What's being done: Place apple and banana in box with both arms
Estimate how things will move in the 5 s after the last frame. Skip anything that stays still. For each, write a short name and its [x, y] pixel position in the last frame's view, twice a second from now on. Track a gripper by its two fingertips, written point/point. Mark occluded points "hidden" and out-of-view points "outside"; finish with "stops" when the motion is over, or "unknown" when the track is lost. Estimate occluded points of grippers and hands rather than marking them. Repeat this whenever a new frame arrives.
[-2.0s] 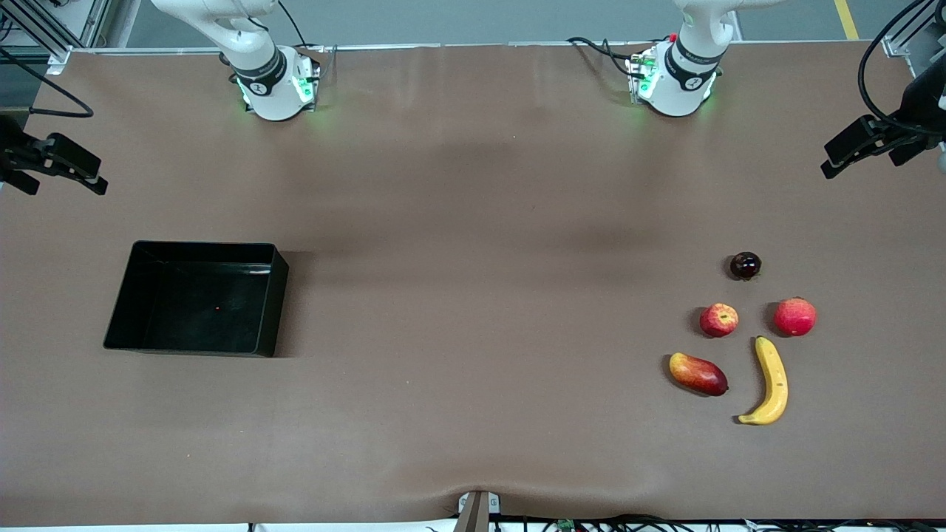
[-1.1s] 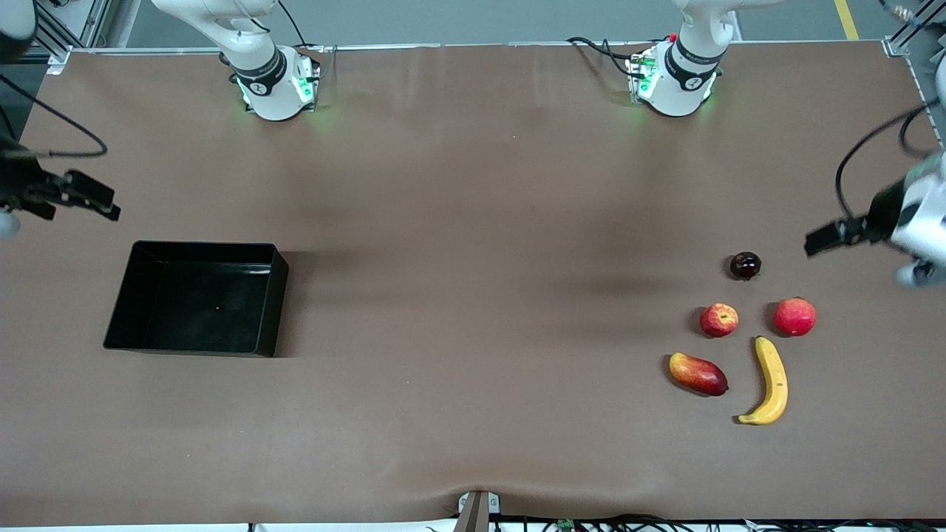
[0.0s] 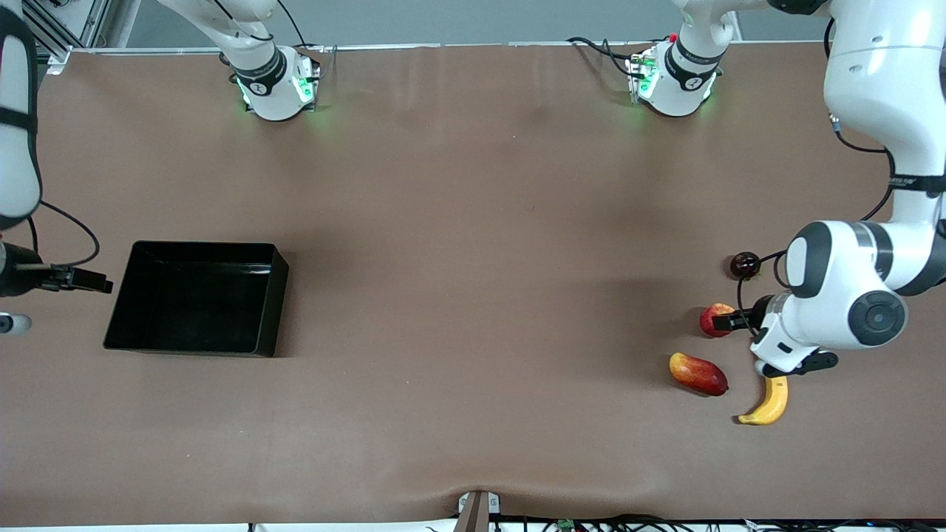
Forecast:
black box: [197, 299] [197, 299] [196, 298] [194, 295] [201, 293] [237, 284] [326, 268] [420, 263] [479, 270] [503, 274] [503, 275]
red-yellow apple: [718, 319] [718, 319] [719, 319] [721, 319] [721, 321] [720, 323] [717, 332] [699, 322] [667, 310] [637, 299] hidden
robot's left gripper: [718, 321]/[761, 312] [704, 313]/[744, 306] [705, 312]/[745, 305] [708, 312]/[749, 306] [703, 318]/[741, 312] [700, 321]/[728, 317] [702, 334]/[732, 329] [679, 317]/[711, 313] [652, 305]/[685, 299] [599, 289]/[632, 282] [544, 277]/[575, 272]
robot's right gripper: [59, 286]/[107, 288] [75, 310]/[118, 310] [103, 307]/[125, 308] [116, 306]/[118, 306] [114, 302]/[116, 302] [148, 295]/[150, 295] [244, 285]/[246, 285] [338, 276]/[340, 276] [406, 281]/[408, 281] [424, 285]/[432, 284] [369, 293]/[406, 293]

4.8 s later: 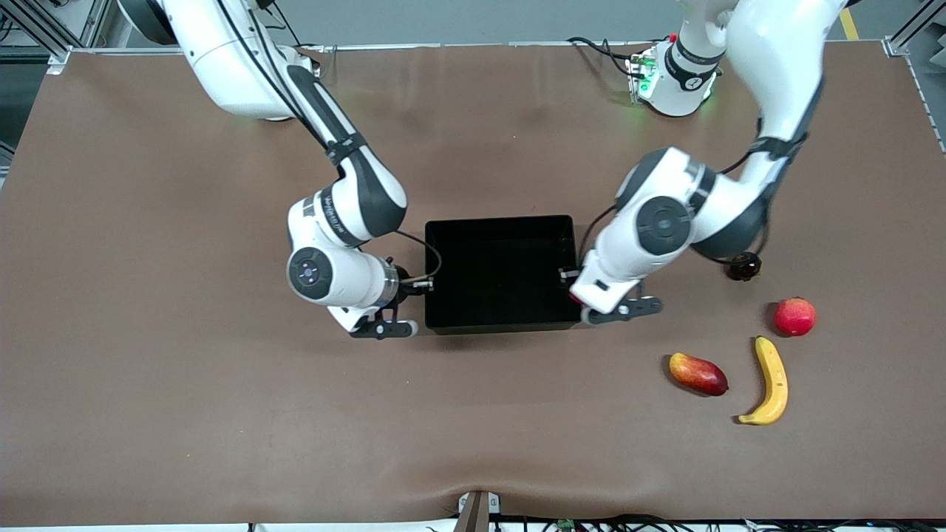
yellow banana: [769, 383] [769, 383] [769, 383] [769, 383] [769, 383] [769, 383] [769, 383] [769, 383] [771, 383] [769, 383] [716, 359]
robot's left gripper: [565, 283]/[597, 277] [522, 264]/[552, 260] [514, 255]/[544, 251] [538, 288]/[579, 278] [661, 320]/[705, 311] [724, 346]/[770, 350] [750, 361]/[795, 371] [757, 374]/[796, 384] [760, 381]/[790, 385] [769, 385]/[784, 387] [737, 364]/[755, 365]
robot's right gripper: [409, 290]/[432, 289] [310, 297]/[349, 301] [197, 299]/[243, 306] [82, 293]/[137, 300] outside/[63, 233] [17, 190]/[82, 194] [40, 195]/[104, 196] [40, 200]/[104, 200] [47, 204]/[109, 203] [37, 201]/[101, 197] [33, 201]/[97, 196]

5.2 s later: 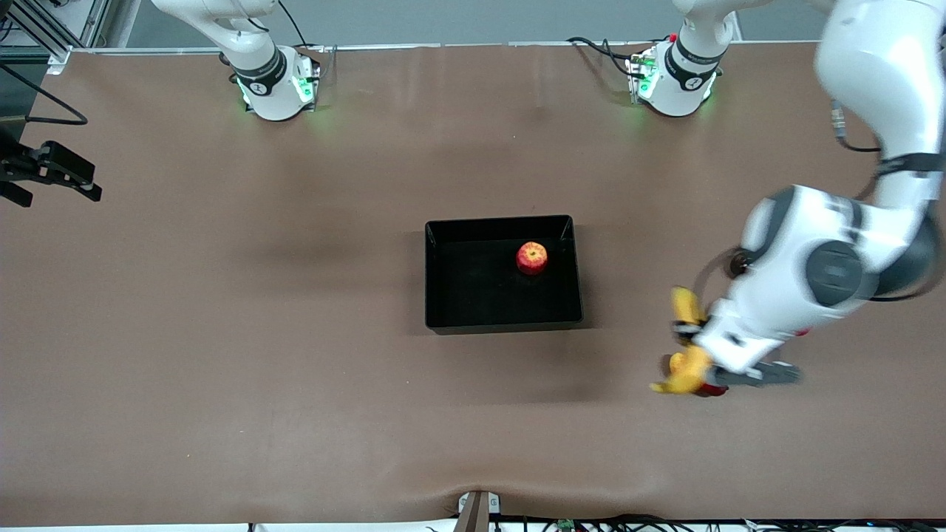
yellow banana: [686, 344] [605, 321] [524, 298] [479, 285] stops
robot's left gripper: [679, 341]/[697, 340] [532, 290]/[548, 287] [476, 276]/[491, 273] [476, 278]/[490, 275] [475, 287]/[500, 281] [584, 321]/[629, 300] [718, 290]/[770, 265] [762, 239]/[819, 219] [790, 189]/[852, 180] [786, 174]/[849, 168] [782, 174]/[844, 168]

